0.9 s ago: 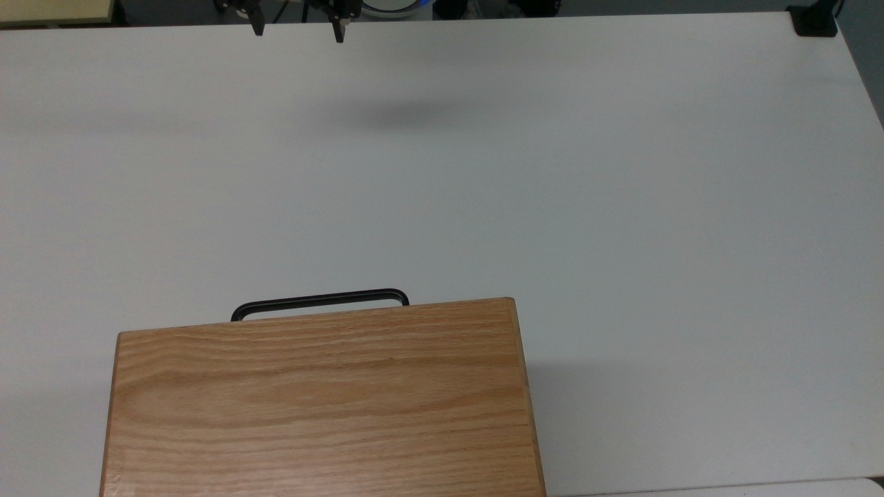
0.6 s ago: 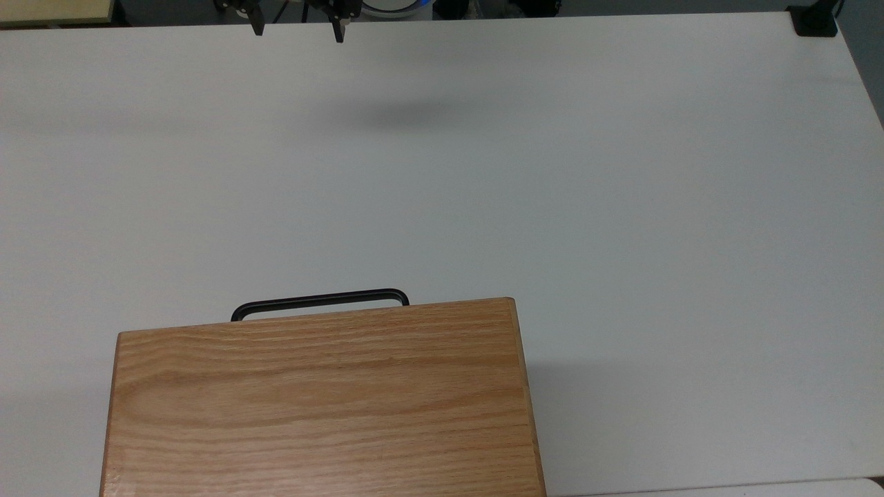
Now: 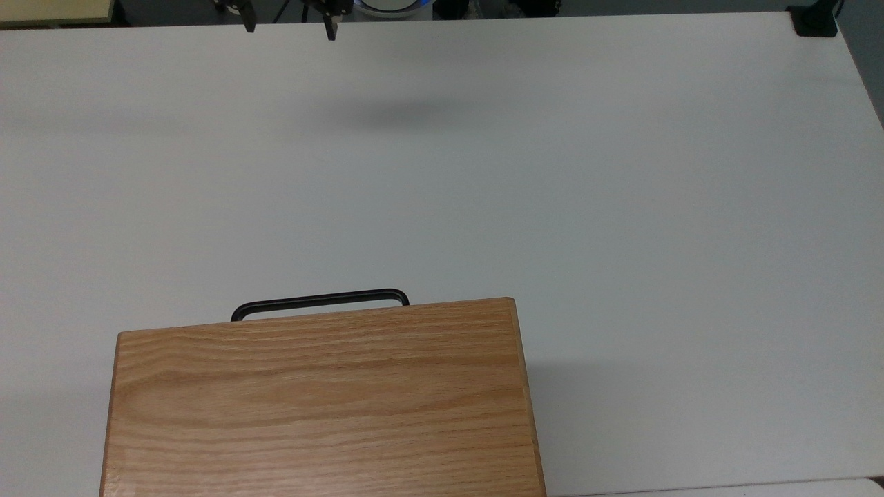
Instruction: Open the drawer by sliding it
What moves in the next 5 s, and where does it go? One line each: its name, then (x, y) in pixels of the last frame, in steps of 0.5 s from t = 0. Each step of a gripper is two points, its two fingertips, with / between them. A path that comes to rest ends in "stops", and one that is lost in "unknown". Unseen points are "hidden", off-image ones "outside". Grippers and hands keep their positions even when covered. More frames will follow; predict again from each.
wooden drawer with black handle: (319, 438) (319, 438) (319, 438) (319, 438) (319, 438) (319, 438) (319, 423) (320, 358) (324, 247) (334, 207) (338, 195)
gripper: (257, 26)/(329, 33) (264, 38)/(332, 53) (278, 118)/(310, 156) (295, 222)/(289, 261) (315, 246)/(309, 279) (311, 292)/(306, 316) (296, 304)/(294, 310) (294, 236)/(293, 243) (300, 137)/(301, 143) (316, 88)/(318, 94) (322, 84)/(324, 90)

